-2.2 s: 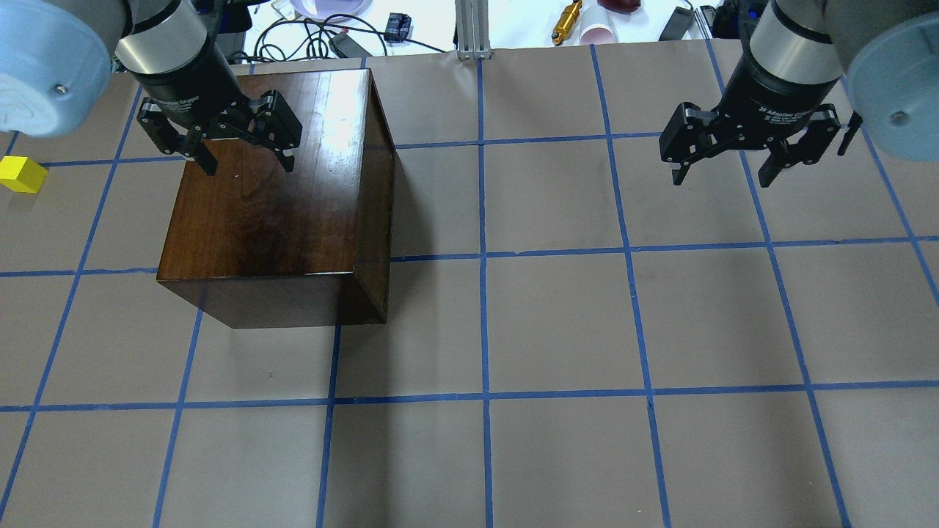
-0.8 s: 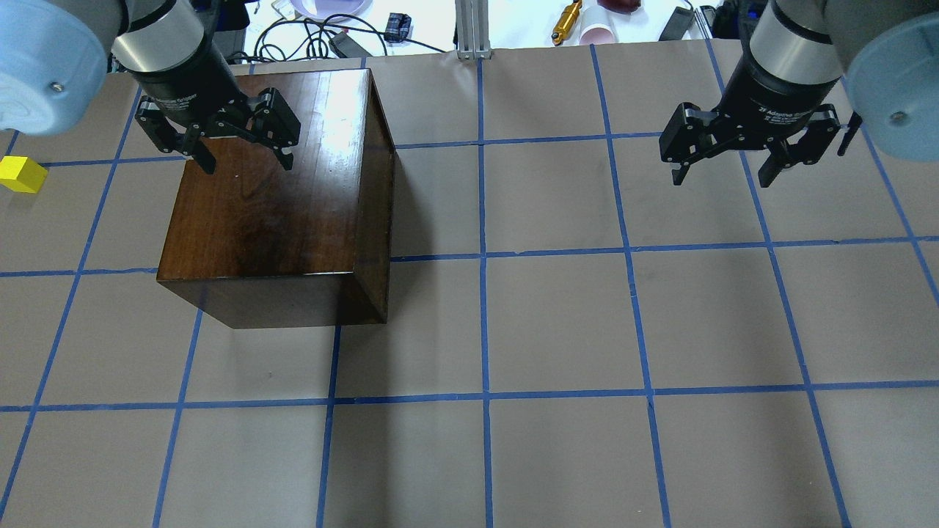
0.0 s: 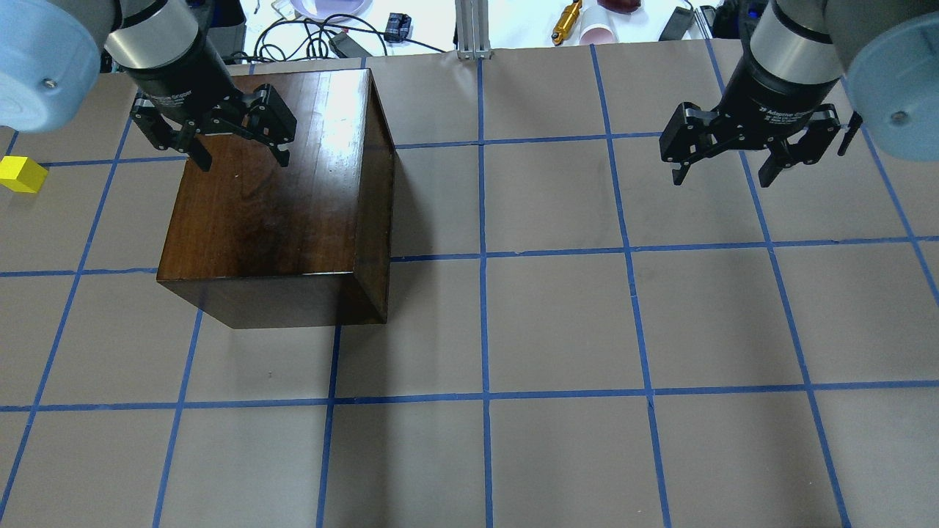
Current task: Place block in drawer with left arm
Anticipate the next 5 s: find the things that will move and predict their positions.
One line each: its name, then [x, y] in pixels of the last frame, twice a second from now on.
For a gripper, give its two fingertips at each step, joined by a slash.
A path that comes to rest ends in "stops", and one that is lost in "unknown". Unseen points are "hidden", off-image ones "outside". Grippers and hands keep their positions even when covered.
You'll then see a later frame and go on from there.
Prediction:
robot's left gripper: [212, 165]/[283, 160] [165, 155]/[233, 151] [85, 156]/[146, 152] [61, 163]/[114, 156] [98, 172]/[142, 162] [125, 187]/[165, 176] [144, 193]/[181, 179] [153, 201]/[188, 186] [157, 204]/[192, 190] [155, 202]/[190, 188] [148, 204]/[185, 191]

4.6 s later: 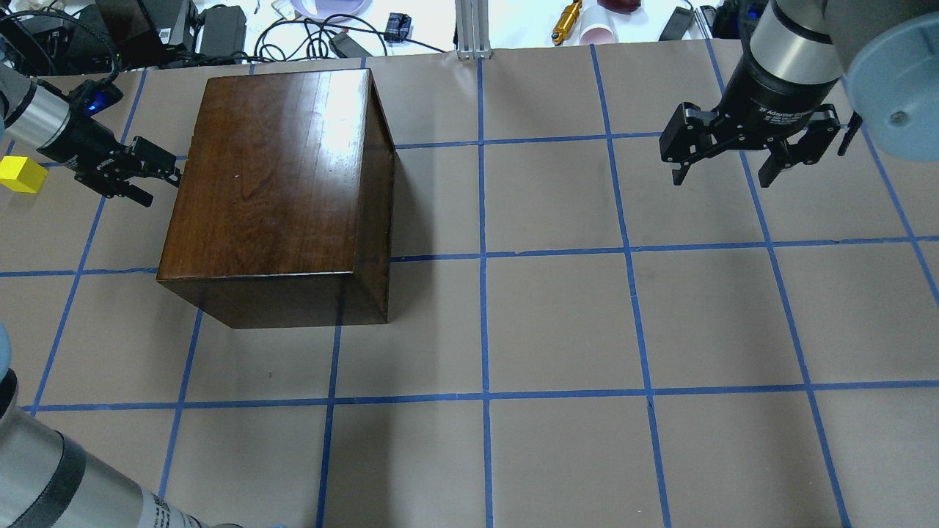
wooden drawer: hidden [242, 192] [237, 193] [230, 194] [223, 194] [215, 195] [209, 195] [202, 195] [194, 196] [187, 196] [183, 197]
robot's left gripper: [154, 202]/[189, 188] [146, 204]/[184, 191] [135, 198]/[173, 187] [128, 197]/[168, 187] [120, 198]/[162, 191] [113, 193]/[156, 186] [108, 190]/[152, 185] [100, 188]/[145, 185] [93, 181]/[138, 179] [87, 179]/[132, 179] [84, 177]/[129, 178]

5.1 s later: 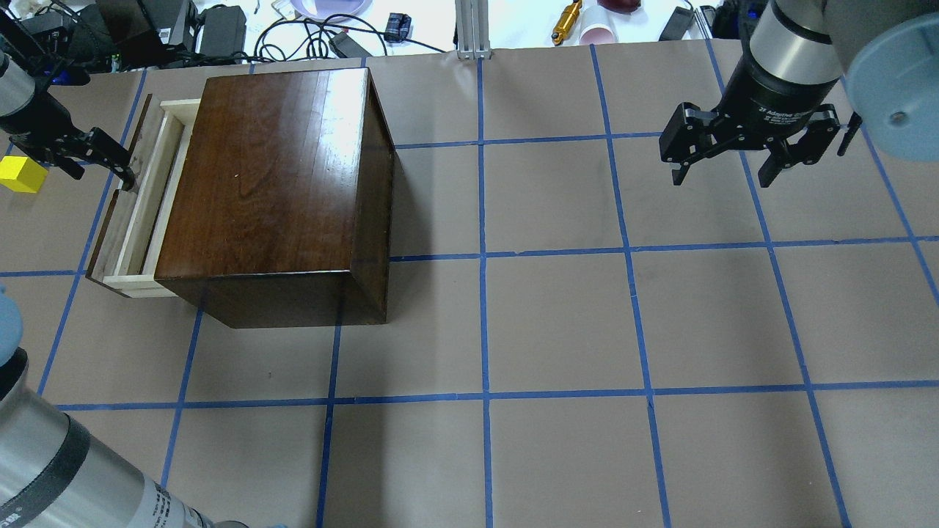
wooden drawer: [182, 197] [178, 197] [174, 198] [173, 199] [169, 199] stops
robot's left gripper: [83, 176]/[129, 178] [80, 173]/[125, 176] [74, 172]/[120, 177] [73, 172]/[118, 179] [64, 175]/[109, 181] [62, 175]/[107, 181] [51, 168]/[98, 175] [5, 159]/[56, 163] outside/[30, 162] outside/[27, 169] outside/[16, 175]

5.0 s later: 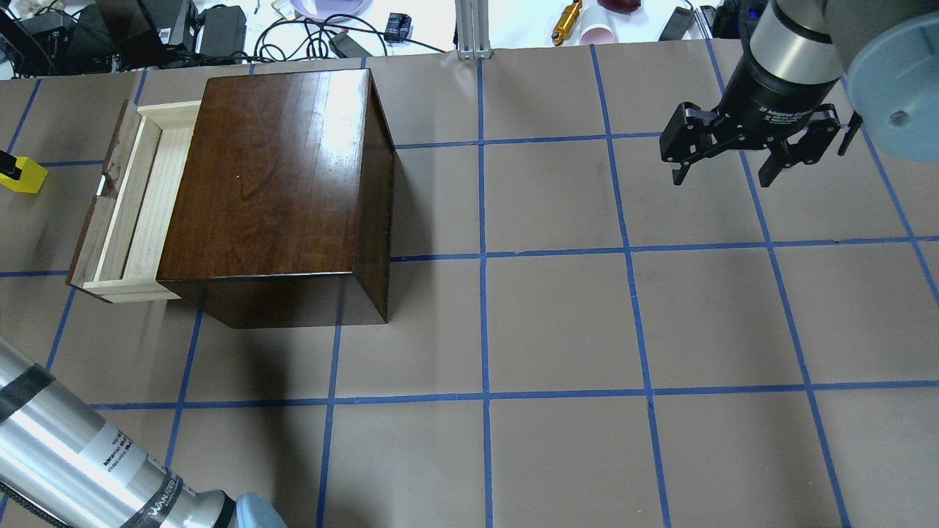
yellow block: [22, 175] [22, 175] [22, 175] [18, 166] [10, 148] [2, 131] [33, 127] [77, 128] [118, 135] [143, 159] [155, 175]
robot's left gripper: outside/[16, 175] outside/[26, 175] outside/[37, 177] outside/[24, 173] outside outside outside [46, 119]/[83, 114] [102, 141]/[136, 139] [126, 160]/[157, 161] [142, 174]/[172, 175]

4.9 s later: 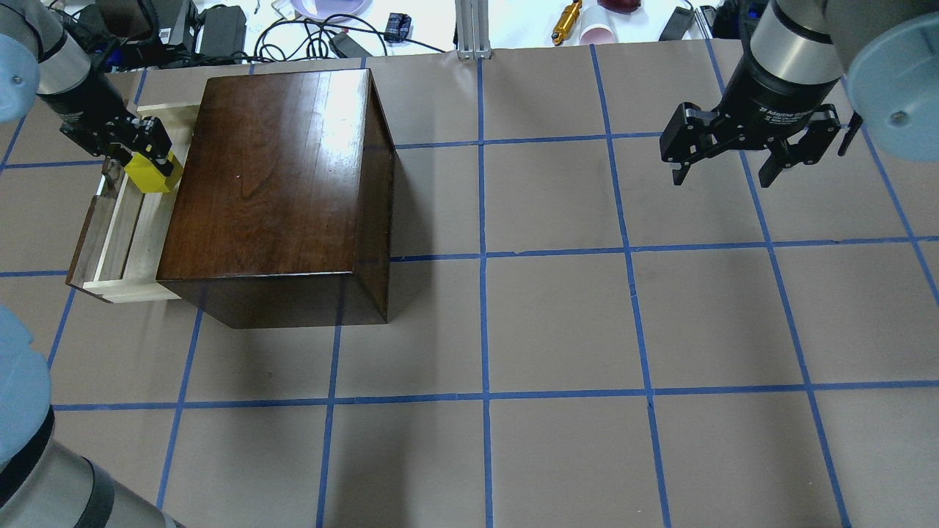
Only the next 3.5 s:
robot's left gripper: [139, 171]/[168, 172] [145, 179]/[176, 179] [117, 162]/[170, 163] [84, 134]/[145, 132] [119, 125]/[188, 115] [197, 140]/[268, 130] [235, 162]/[307, 157] [236, 172]/[308, 170]

